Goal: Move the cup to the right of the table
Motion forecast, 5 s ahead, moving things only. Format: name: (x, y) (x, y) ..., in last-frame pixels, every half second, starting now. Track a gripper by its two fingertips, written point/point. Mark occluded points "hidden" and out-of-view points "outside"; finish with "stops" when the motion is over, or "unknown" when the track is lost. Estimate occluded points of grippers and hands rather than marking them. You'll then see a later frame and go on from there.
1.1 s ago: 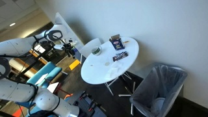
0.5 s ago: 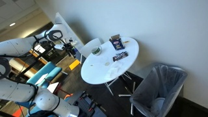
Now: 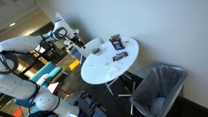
green and white cup: (97, 51) (97, 51) (97, 51) (97, 51) (97, 51) (96, 51) (96, 52) (97, 53) (97, 55) stops
gripper: (85, 48)/(81, 47) (93, 47)/(89, 47) (97, 50)/(93, 49) (98, 50)/(94, 49) (99, 52)/(96, 51) (98, 52)/(98, 52) (98, 52)/(98, 52) (100, 52)/(99, 51) (99, 55)/(99, 55) (99, 58)/(99, 58) (99, 58)/(99, 58)

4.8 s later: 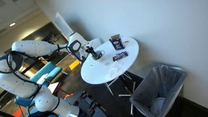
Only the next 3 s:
green and white cup: (98, 56) (98, 56) (99, 57) (100, 56) (101, 55) stops
gripper: (99, 58)/(99, 58) (100, 58)/(99, 58) (100, 59)/(100, 59) (101, 58)/(101, 58) (102, 57)/(102, 57) (103, 54)/(102, 52) (94, 54)/(93, 51)

